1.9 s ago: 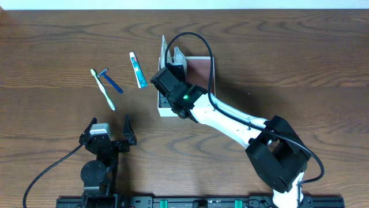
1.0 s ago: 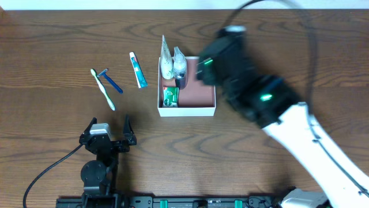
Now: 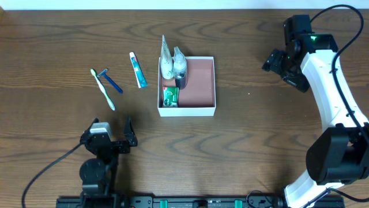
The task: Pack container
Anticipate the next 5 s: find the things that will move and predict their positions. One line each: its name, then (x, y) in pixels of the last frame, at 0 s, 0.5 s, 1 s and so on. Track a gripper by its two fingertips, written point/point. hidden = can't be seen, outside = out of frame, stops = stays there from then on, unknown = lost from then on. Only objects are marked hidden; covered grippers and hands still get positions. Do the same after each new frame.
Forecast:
green and white toothbrush: (103, 90) (103, 90) (103, 90) (103, 90) (103, 90) (102, 90) (101, 91) (100, 92) (98, 92) (111, 83) (153, 75)
robot's left gripper: (98, 114)/(130, 114) (91, 79)/(125, 77) (103, 61)/(132, 58) (82, 88)/(102, 73) (91, 95)/(106, 84) (95, 91)/(108, 82) (100, 92)/(107, 88) (103, 91)/(104, 91) (104, 95)/(104, 95) (92, 74)/(93, 74) (155, 68)/(156, 68)

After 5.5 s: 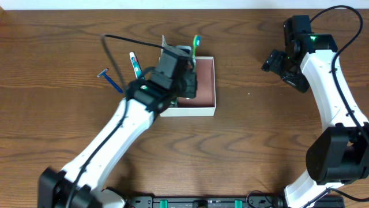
green and white toothbrush: (193, 67) (201, 74) (204, 79) (205, 84) hidden (206, 88) stops
robot's left gripper: (198, 73)/(199, 73) (213, 83)/(214, 83) (212, 84)/(212, 84) (212, 89)/(212, 89) (212, 88)/(214, 88) (165, 63)/(178, 63) (106, 59)/(121, 52) (108, 75)/(120, 68) (106, 81)/(117, 73) (114, 80)/(114, 80) (112, 76)/(112, 75)

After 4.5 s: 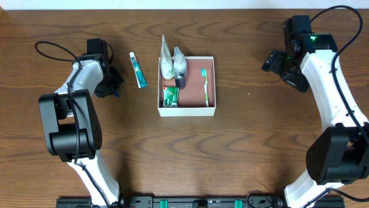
blue razor: (112, 83) hidden hidden hidden hidden (201, 86) (202, 91) stops
robot's left gripper: (114, 80)/(114, 80) (111, 72)/(112, 71) (166, 59)/(167, 59) (193, 73)/(194, 73) (211, 71)/(212, 72) (208, 81)/(209, 81) (205, 80)/(210, 81) (194, 49)/(201, 50) (121, 39)/(128, 37) (129, 47)/(140, 44) (135, 52)/(145, 50)

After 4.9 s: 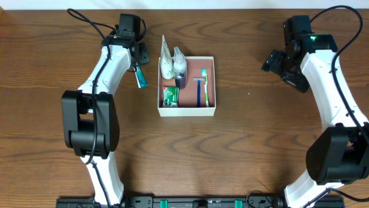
small teal toothpaste tube: (138, 70) (138, 70) (138, 70) (138, 70) (143, 67) (170, 62) (191, 66) (199, 80) (201, 88) stops
robot's left gripper: (134, 51)/(144, 49) (137, 58)/(146, 56) (136, 60)/(146, 58) (140, 63)/(143, 62) (137, 53)/(139, 53) (162, 31)/(164, 31) (205, 58)/(206, 59) (208, 73)/(209, 73) (205, 74)/(211, 75) (200, 67)/(207, 68) (125, 72)/(146, 72)

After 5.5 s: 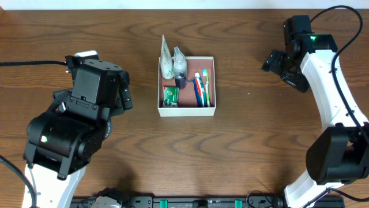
robot's left gripper: (81, 84)/(122, 77) (86, 83)/(126, 76) (82, 83)/(113, 74) (85, 106)/(115, 101) (92, 115)/(121, 110) stops
robot's right gripper: (271, 70)/(296, 85) (271, 70)/(296, 85) (271, 70)/(296, 85) (271, 70)/(296, 85) (271, 70)/(296, 85) (271, 70)/(296, 85) (271, 70)/(296, 85) (279, 62)/(306, 78) (289, 60)/(325, 65) (274, 106)/(308, 104) (267, 115)/(299, 112)

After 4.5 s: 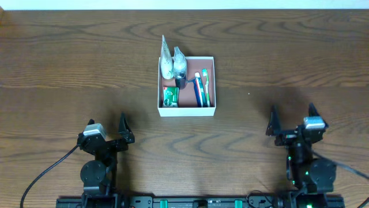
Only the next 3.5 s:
robot's right gripper: (274, 106)/(308, 104) (267, 115)/(299, 112) stops

